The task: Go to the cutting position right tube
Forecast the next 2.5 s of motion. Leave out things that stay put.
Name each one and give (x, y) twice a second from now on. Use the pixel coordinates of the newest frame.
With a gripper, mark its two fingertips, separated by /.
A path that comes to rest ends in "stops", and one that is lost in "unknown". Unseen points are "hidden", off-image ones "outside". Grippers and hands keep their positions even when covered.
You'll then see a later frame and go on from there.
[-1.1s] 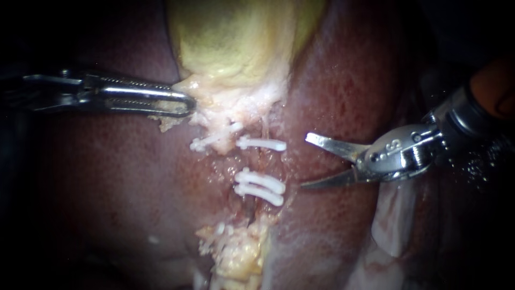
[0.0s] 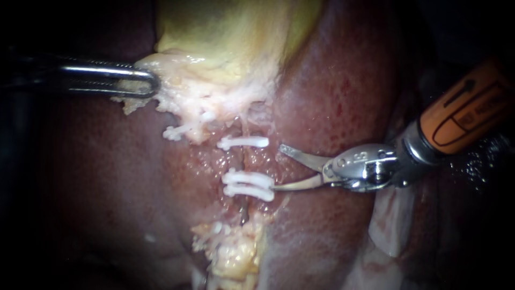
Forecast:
right gripper: (280, 148)/(271, 188) (265, 150)/(255, 186) (250, 151)/(239, 185) (228, 154)/(224, 188) (201, 158)/(210, 194) (197, 163)/(203, 197)

